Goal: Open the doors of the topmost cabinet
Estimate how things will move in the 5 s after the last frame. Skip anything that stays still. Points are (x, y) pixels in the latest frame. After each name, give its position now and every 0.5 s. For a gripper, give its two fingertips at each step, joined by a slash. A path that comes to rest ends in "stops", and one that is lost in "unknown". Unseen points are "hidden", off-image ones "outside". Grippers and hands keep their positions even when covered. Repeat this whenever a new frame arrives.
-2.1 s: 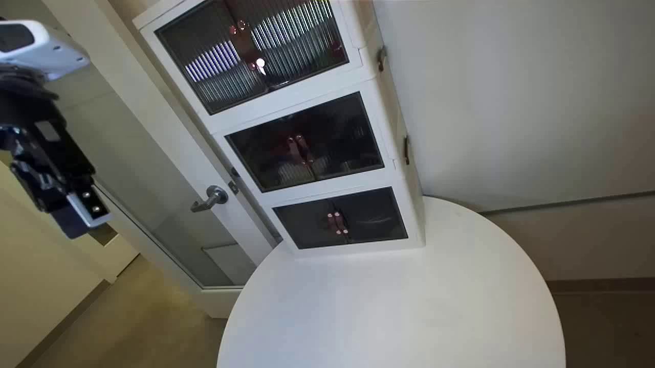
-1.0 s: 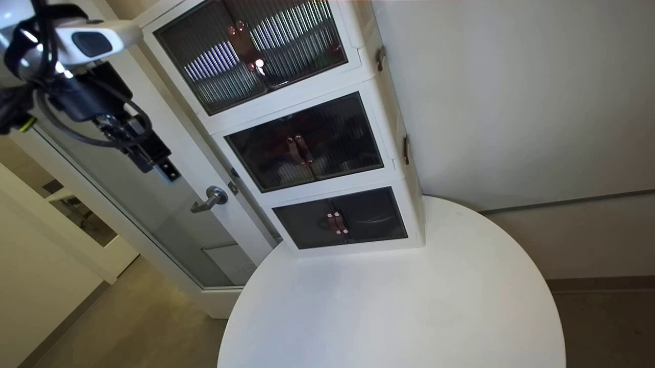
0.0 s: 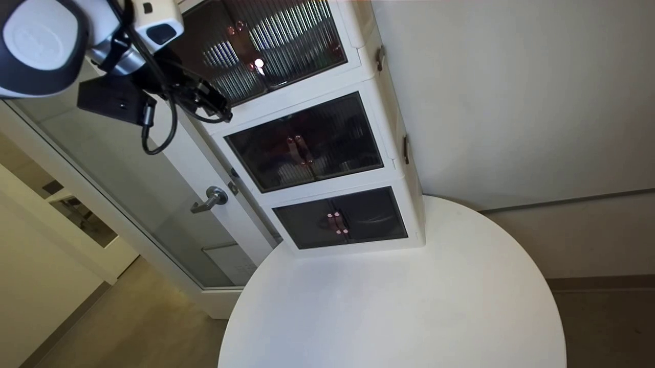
black two-finger robot gripper: (220, 112)/(228, 119) (224, 80)/(240, 81) (228, 48)/(252, 43) (232, 35)/(258, 28) (239, 41)/(262, 35) (244, 41)/(266, 34) (244, 36)/(266, 29) (244, 30)/(266, 24) (243, 30)/(263, 24) (242, 31)/(259, 26) (242, 33)/(255, 28)

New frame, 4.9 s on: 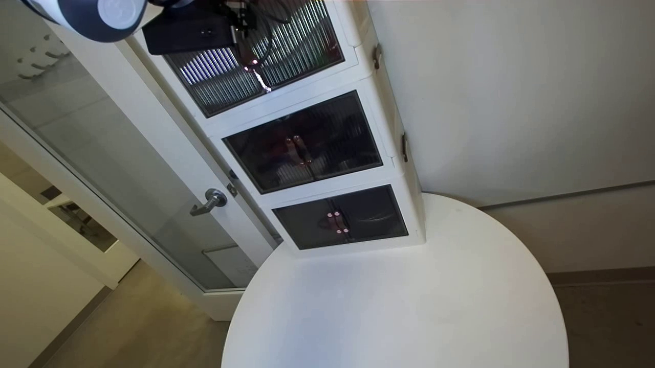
ribbed translucent cabinet door: (285, 36) (285, 36) (284, 36) (283, 37) (283, 37) (282, 38) (282, 39) (284, 40) (294, 39) (306, 37) (317, 35)
black two-finger robot gripper: (242, 33)/(256, 28) (241, 32)/(252, 29) (239, 32)/(249, 29) (238, 32)/(247, 29) (234, 33)/(243, 30) (229, 36)/(239, 32) (227, 41)/(235, 37) (228, 42)/(236, 38) (245, 34)/(251, 29) (265, 24)/(272, 17) (295, 40)/(306, 32)

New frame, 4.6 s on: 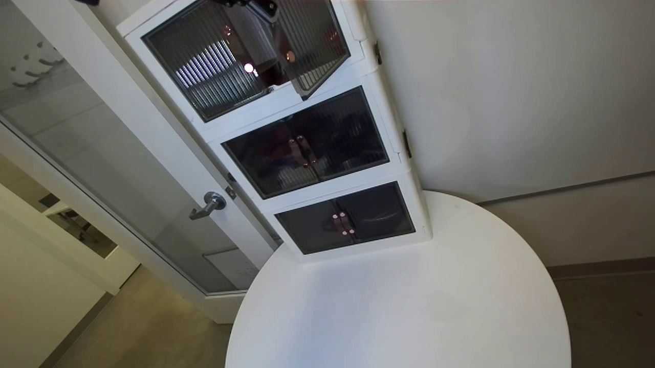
ribbed translucent cabinet door: (308, 37) (319, 34) (330, 31) (337, 30) (333, 29) (328, 29) (325, 31) stops
black two-finger robot gripper: (269, 21)/(276, 14) (301, 44)/(313, 37) (334, 67)/(349, 59) (343, 88)/(366, 76) (303, 102)/(335, 85) (256, 98)/(288, 89) (234, 73)/(267, 71) (241, 49)/(273, 45) (238, 16)/(275, 10) (228, 23)/(250, 19) (225, 33)/(241, 26)

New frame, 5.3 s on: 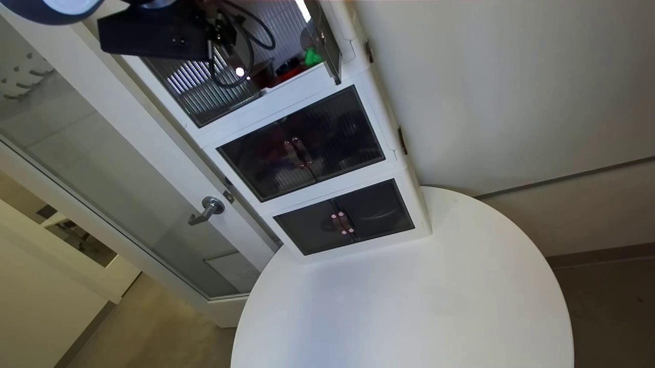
ribbed translucent cabinet door: (196, 67) (196, 67) (196, 67) (196, 67) (196, 67) (195, 67) (193, 68) (192, 70) (186, 74) (179, 78) (174, 81)
black two-finger robot gripper: (225, 40)/(239, 33) (228, 44)/(246, 35) (231, 44)/(252, 35) (231, 43)/(252, 34) (230, 41)/(246, 34) (227, 40)/(239, 34) (222, 44)/(231, 39) (220, 56)/(228, 51) (211, 64)/(218, 58) (201, 70)/(208, 65) (190, 77)/(197, 71)

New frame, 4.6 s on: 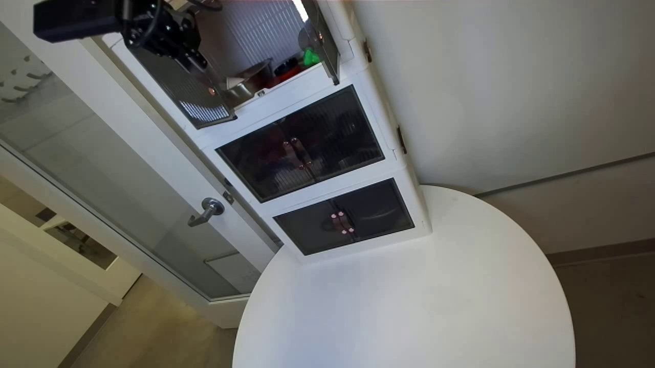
ribbed translucent cabinet door: (178, 79) (173, 82) (168, 85) (163, 88) (155, 95) (141, 105) (126, 115) stops
black two-finger robot gripper: (199, 72)/(206, 66) (188, 78)/(195, 72) (178, 84)/(185, 78) (167, 90)/(174, 84) (156, 99)/(162, 92) (131, 122)/(136, 114) (92, 146)/(103, 141) (72, 178)/(95, 178) (74, 201)/(112, 202) (90, 187)/(137, 184) (119, 162)/(160, 151)

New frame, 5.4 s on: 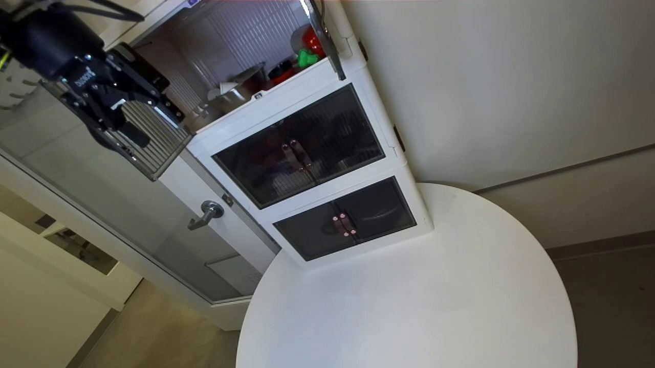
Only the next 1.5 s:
black two-finger robot gripper: (146, 143)/(180, 124) (157, 135)/(191, 98) (142, 104)/(181, 54) (112, 67)/(154, 0)

